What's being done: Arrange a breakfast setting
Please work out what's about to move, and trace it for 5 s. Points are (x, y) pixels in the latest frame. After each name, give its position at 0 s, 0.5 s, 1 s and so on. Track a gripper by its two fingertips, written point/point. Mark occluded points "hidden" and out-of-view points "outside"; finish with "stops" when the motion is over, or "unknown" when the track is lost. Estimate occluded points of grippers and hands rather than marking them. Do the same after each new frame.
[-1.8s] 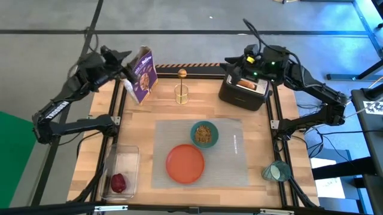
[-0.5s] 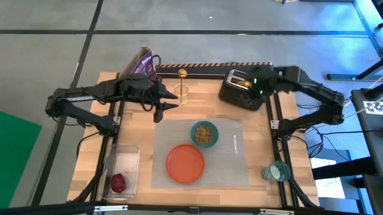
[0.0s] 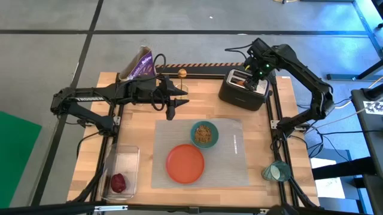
bagel half: (245, 88) (245, 88) (246, 87) (243, 83) (233, 79) (213, 87) (206, 94) (200, 99) (198, 100) (196, 96) (193, 101)
robot's left gripper: (188, 95)/(189, 101) (187, 92)/(189, 98) (186, 92)/(188, 98) (185, 88)/(188, 95) (184, 83)/(187, 87) (187, 92)/(190, 94) (187, 92)/(190, 90) (191, 97)/(191, 97) (191, 97)/(191, 97) (188, 90)/(188, 90) (188, 96)/(188, 96)
robot's right gripper: (248, 85)/(253, 80) (245, 85)/(247, 82) (246, 85)/(246, 85) (251, 76)/(251, 76) (233, 79)/(233, 79) (219, 92)/(219, 92) (209, 105)/(209, 105) (207, 108)/(207, 108) (206, 111)/(206, 110) (215, 104)/(218, 95) (207, 107)/(206, 99)

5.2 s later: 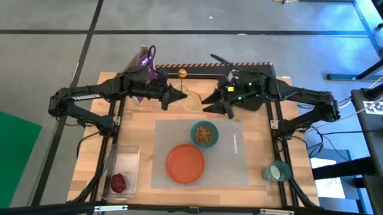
bagel half: (191, 102) (193, 106) (195, 109) (197, 111) (199, 114) (197, 130) (194, 145) (191, 159) (191, 161) stops
robot's left gripper: (187, 96)/(188, 97) (188, 101)/(188, 101) (188, 101)/(188, 101) (187, 97)/(187, 99) (180, 103)/(185, 107) (171, 110)/(175, 117) (166, 118)/(168, 127) (166, 125)/(167, 134) (163, 129)/(165, 137) (148, 137)/(151, 145) (137, 155)/(140, 163)
robot's right gripper: (202, 109)/(201, 102) (202, 102)/(202, 97) (200, 105)/(200, 100) (199, 105)/(199, 104) (205, 111)/(205, 111) (205, 129)/(206, 129) (197, 148)/(197, 148) (195, 158)/(196, 158) (197, 160)/(200, 159) (198, 163)/(203, 161) (196, 152)/(201, 148)

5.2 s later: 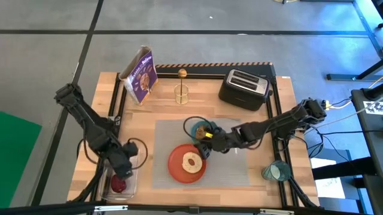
dark red apple: (119, 183) (119, 183) hidden hidden hidden hidden hidden hidden hidden (155, 104) (162, 93)
robot's left gripper: (124, 162)/(128, 171) (116, 172)/(125, 179) (114, 180)/(127, 187) (117, 178)/(130, 184) (111, 177)/(126, 183) (117, 177)/(130, 183) (115, 179)/(126, 184) (119, 176)/(130, 182) (145, 138)/(150, 147) (153, 98)/(160, 100) (159, 90)/(166, 88)
robot's right gripper: (194, 146)/(199, 142) (193, 141)/(197, 136) (193, 140)/(196, 135) (193, 141)/(196, 135) (193, 141)/(196, 135) (193, 141)/(196, 135) (193, 141)/(196, 135) (188, 144)/(190, 138) (181, 140)/(181, 136) (176, 121)/(177, 113) (176, 109)/(176, 106)

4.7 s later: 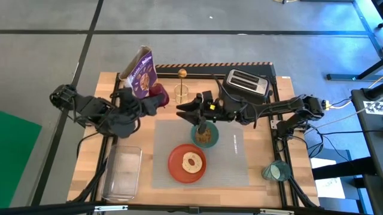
dark red apple: (159, 95) (165, 91) (170, 90) (172, 93) (173, 94) (173, 97) (172, 99) (178, 123) (180, 130) stops
robot's left gripper: (156, 95)/(163, 94) (163, 89)/(170, 87) (167, 90)/(174, 88) (169, 93)/(177, 91) (170, 95)/(178, 94) (170, 95)/(179, 98) (167, 96)/(178, 101) (163, 100)/(168, 120) (182, 127)/(178, 147) (184, 122)/(181, 141) (184, 123)/(182, 138)
robot's right gripper: (176, 113)/(176, 108) (177, 106)/(176, 103) (177, 106)/(176, 103) (177, 105)/(176, 103) (177, 105)/(176, 104) (177, 107)/(177, 107) (178, 109)/(178, 109) (186, 129)/(186, 129) (190, 136)/(190, 136) stops

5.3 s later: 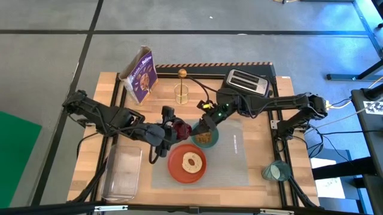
dark red apple: (181, 130) (179, 121) (177, 112) (184, 111) (188, 111) (189, 110) (190, 108) (190, 107) stops
robot's left gripper: (184, 123)/(182, 138) (176, 111)/(178, 125) (175, 105)/(182, 117) (182, 104)/(188, 116) (188, 104)/(192, 117) (189, 103)/(193, 117) (190, 99)/(194, 112) (188, 96)/(193, 109) stops
robot's right gripper: (190, 135)/(190, 135) (187, 120)/(187, 117) (193, 106)/(192, 101) (197, 106)/(195, 99) (195, 106)/(194, 101) (192, 102)/(192, 101) (192, 101)/(192, 100) (192, 103)/(191, 99) (194, 97)/(194, 92) (194, 101)/(194, 95) (193, 100)/(193, 99)

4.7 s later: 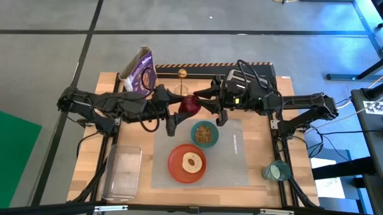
dark red apple: (190, 106) (189, 104) (189, 105) (188, 108) (184, 125) (180, 143) (178, 154) (176, 163) stops
robot's left gripper: (189, 98)/(193, 111) (187, 93)/(193, 106) (189, 97)/(194, 113) (186, 98)/(192, 115) (166, 88)/(172, 105) (163, 92)/(171, 107) (163, 100)/(168, 116) (163, 103)/(168, 120) (162, 105)/(166, 123) (163, 100)/(169, 117) (172, 100)/(178, 115)
robot's right gripper: (194, 102)/(193, 96) (193, 100)/(193, 100) (193, 100)/(193, 100) (192, 101)/(192, 101) (183, 117)/(183, 117) (177, 149)/(177, 149) (173, 159)/(173, 159) (174, 161)/(175, 160) (174, 161)/(175, 153) (196, 148)/(199, 143) (250, 146)/(252, 142)

